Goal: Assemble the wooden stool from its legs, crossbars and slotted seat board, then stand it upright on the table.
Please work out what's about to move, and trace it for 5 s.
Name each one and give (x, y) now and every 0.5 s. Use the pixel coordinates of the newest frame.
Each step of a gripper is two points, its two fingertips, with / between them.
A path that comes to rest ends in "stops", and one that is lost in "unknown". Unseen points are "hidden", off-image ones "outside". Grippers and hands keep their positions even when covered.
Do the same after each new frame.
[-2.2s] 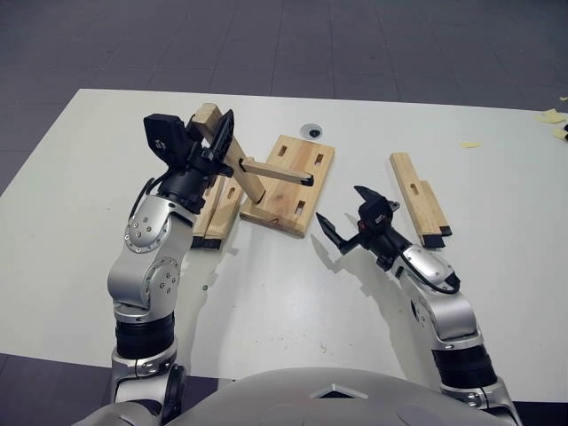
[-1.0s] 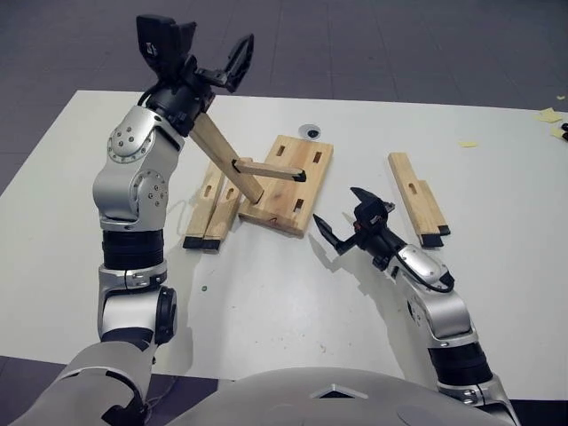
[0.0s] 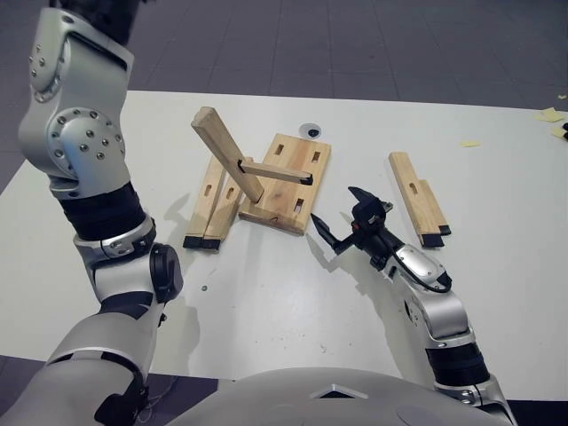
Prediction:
slotted wooden seat board: (285, 183) (279, 190) (274, 195) (274, 195) (276, 195) (280, 190) (273, 191) (267, 195) (264, 199) stops
wooden stool leg: (230, 157) (229, 176) (228, 191) (228, 191) (231, 192) (240, 185) (226, 184) (207, 179) (191, 172) stops
thin wooden crossbar: (276, 172) (277, 183) (279, 191) (279, 191) (280, 191) (288, 184) (276, 187) (256, 190) (238, 193) stops
wooden stool leg with black tip: (205, 196) (203, 197) (201, 198) (201, 198) (203, 198) (203, 197) (201, 198) (196, 198) (191, 198) (187, 197) (183, 196)
wooden stool leg with black tip: (227, 201) (224, 202) (222, 202) (222, 202) (224, 202) (224, 202) (221, 203) (216, 203) (212, 201) stops
left gripper: outside outside outside (204, 45)/(255, 58) (207, 68)/(259, 87) (213, 60)/(262, 67) (156, 23)/(208, 25) (113, 57)/(168, 59) (122, 159)/(175, 167) (154, 190)/(196, 201) (163, 200)/(194, 211)
right gripper: (311, 213)/(348, 186) (311, 213)/(348, 186) (312, 212)/(349, 186) (312, 213)/(351, 187) (313, 213)/(351, 186) (315, 211)/(353, 185) (308, 213)/(341, 186) (313, 219)/(345, 194) (326, 228)/(361, 208) stops

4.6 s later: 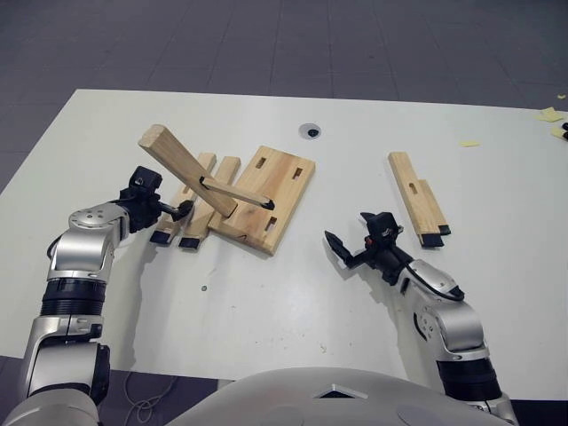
slotted wooden seat board: (264, 199) (264, 199) (264, 199) (264, 199) (264, 199) (264, 199) (264, 199) (264, 199) (264, 199) (277, 202) (296, 208)
wooden stool leg: (191, 172) (191, 172) (191, 172) (191, 172) (191, 172) (191, 172) (191, 172) (191, 172) (191, 172) (227, 188) (279, 213)
thin wooden crossbar: (238, 193) (238, 193) (238, 193) (238, 193) (238, 193) (238, 193) (238, 193) (238, 193) (238, 193) (279, 200) (325, 203)
wooden stool leg with black tip: (185, 197) (183, 196) (176, 185) (232, 129) (287, 72) (334, 26) (342, 21) (378, 18) (410, 33) (421, 43) (430, 51)
left gripper: (153, 193)/(193, 203) (165, 202)/(194, 213) (158, 199)/(179, 207) (206, 140)/(227, 160) (254, 82)/(276, 114) (294, 30)/(316, 73) (303, 9)/(327, 58) outside (110, 137)/(165, 152) (184, 98)/(236, 138) (225, 44)/(284, 96)
right gripper: (325, 232)/(360, 213) (325, 227)/(362, 210) (347, 190)/(390, 179) outside outside outside outside outside (484, 0)/(509, 0) stops

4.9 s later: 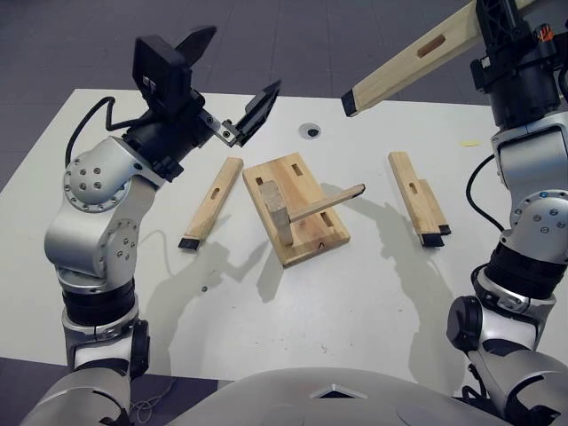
slotted wooden seat board: (296, 208) (296, 208) (298, 206) (304, 195) (307, 184) (307, 184) (307, 184) (306, 183) stops
wooden stool leg: (279, 213) (279, 213) (282, 210) (291, 195) (300, 179) (301, 179) (301, 179) (300, 179) stops
thin wooden crossbar: (325, 203) (325, 203) (328, 201) (335, 186) (340, 169) (340, 169) (340, 169) (339, 167) (338, 165) (336, 164) (333, 165)
wooden stool leg with black tip: (430, 50) (427, 57) (423, 65) (414, 87) (395, 142) (382, 150) (380, 143) (379, 140) (378, 137) (374, 138) (367, 142)
left gripper: (216, 27)/(280, 80) (262, 115)/(299, 160) (294, 167)/(312, 203) (307, 152)/(320, 180) (319, 132)/(331, 157) (319, 132)/(333, 157) (319, 132)/(333, 158) (318, 133)/(332, 157) (317, 133)/(331, 156) (316, 133)/(329, 155) (312, 134)/(325, 155)
right gripper: (485, 0)/(511, 0) (477, 0)/(502, 0) (468, 1)/(493, 2) (436, 32)/(464, 34) (388, 110)/(417, 111) (378, 117)/(406, 120) (376, 108)/(406, 112) (375, 107)/(403, 109) (373, 106)/(401, 106) (370, 107)/(396, 105) (364, 112)/(389, 106)

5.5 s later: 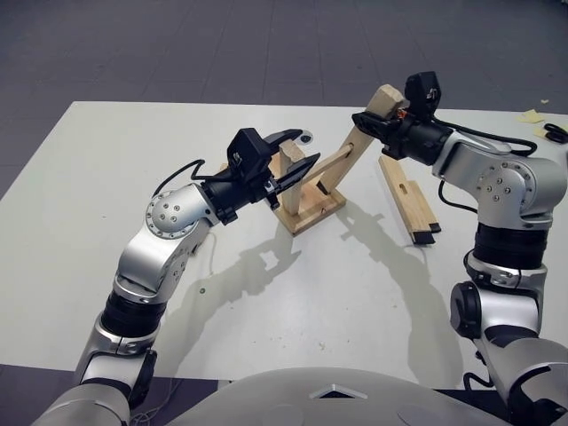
wooden stool leg: (291, 178) (286, 176) (295, 170) (300, 167) (300, 167) (299, 167) (298, 167) (295, 167) (288, 168) (284, 170) (281, 170)
thin wooden crossbar: (324, 165) (319, 166) (328, 155) (333, 148) (332, 148) (332, 148) (332, 148) (329, 150) (322, 153) (318, 154) (314, 154)
wooden stool leg with black tip: (357, 142) (353, 144) (360, 130) (364, 122) (363, 122) (363, 122) (362, 123) (361, 126) (356, 129) (352, 130) (347, 128)
left gripper: (304, 131)/(320, 154) (295, 130)/(312, 152) (306, 136)/(319, 164) (307, 134)/(329, 171) (302, 123)/(336, 163) (307, 122)/(330, 148) (306, 123)/(326, 145) (302, 124)/(320, 145) (293, 125)/(312, 146) (288, 127)/(306, 147) (285, 128)/(304, 147)
right gripper: (352, 116)/(375, 108) (349, 119)/(371, 110) (356, 45)/(382, 41) (365, 2)/(391, 2) (366, 38)/(391, 36) (356, 90)/(385, 84) (361, 93)/(386, 88) (367, 94)/(391, 90) (361, 102)/(385, 95) (356, 105)/(380, 97) (349, 103)/(373, 93)

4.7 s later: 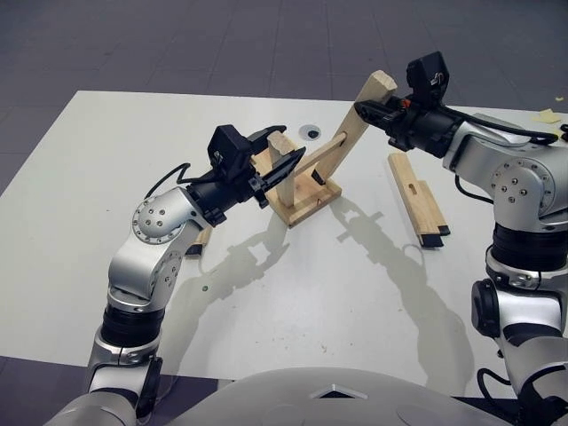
thin wooden crossbar: (317, 154) (313, 154) (313, 154) (315, 154) (317, 154) (318, 154) (323, 156) (324, 157) (325, 157) stops
wooden stool leg with black tip: (351, 130) (347, 129) (347, 129) (350, 128) (352, 128) (352, 128) (356, 131) (359, 132) (359, 132) (362, 133) (364, 134)
left gripper: (287, 128)/(305, 147) (284, 127)/(303, 147) (284, 126)/(303, 146) (287, 126)/(305, 146) (289, 125)/(307, 146) (289, 125)/(308, 146) (296, 127)/(314, 147) (296, 128)/(315, 148) (297, 127)/(317, 148) stops
right gripper: (354, 105)/(378, 97) (349, 104)/(373, 95) (350, 106)/(374, 96) (352, 104)/(376, 95) (355, 103)/(379, 95) (350, 106)/(375, 97) (324, 91)/(347, 87) (339, 91)/(380, 83) (341, 112)/(387, 99) (345, 116)/(377, 110) (360, 113)/(386, 112)

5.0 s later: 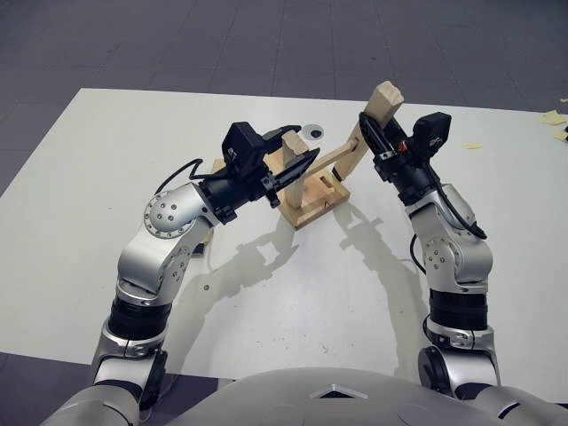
slotted wooden seat board: (300, 178) (300, 178) (300, 178) (300, 178) (297, 178) (297, 179) (298, 179) (300, 179) (301, 179) (304, 180) (308, 188)
wooden stool leg: (294, 170) (294, 170) (293, 170) (293, 170) (290, 172) (289, 175) (292, 174) (295, 173) (297, 173) (298, 175) (296, 185)
thin wooden crossbar: (328, 159) (329, 155) (329, 155) (328, 155) (326, 158) (326, 163) (327, 161) (329, 159) (332, 159) (334, 161) (335, 175)
wooden stool leg with black tip: (364, 134) (363, 129) (363, 129) (364, 130) (361, 134) (362, 140) (361, 137) (362, 134) (366, 133) (371, 137) (377, 151)
left gripper: (302, 127)/(320, 148) (301, 127)/(319, 148) (300, 127)/(319, 148) (299, 127)/(318, 148) (296, 130)/(315, 150) (295, 134)/(312, 154) (298, 132)/(316, 152) (301, 130)/(320, 151) (303, 130)/(322, 151) (305, 133)/(323, 155) (303, 146)/(318, 172)
right gripper: (360, 113)/(386, 112) (359, 107)/(385, 106) (361, 108)/(386, 105) (363, 109)/(388, 104) (360, 118)/(384, 110) (361, 127)/(386, 120) (343, 134)/(379, 124) (336, 122)/(377, 113) (350, 100)/(384, 96) (363, 85)/(392, 85) (372, 93)/(404, 95)

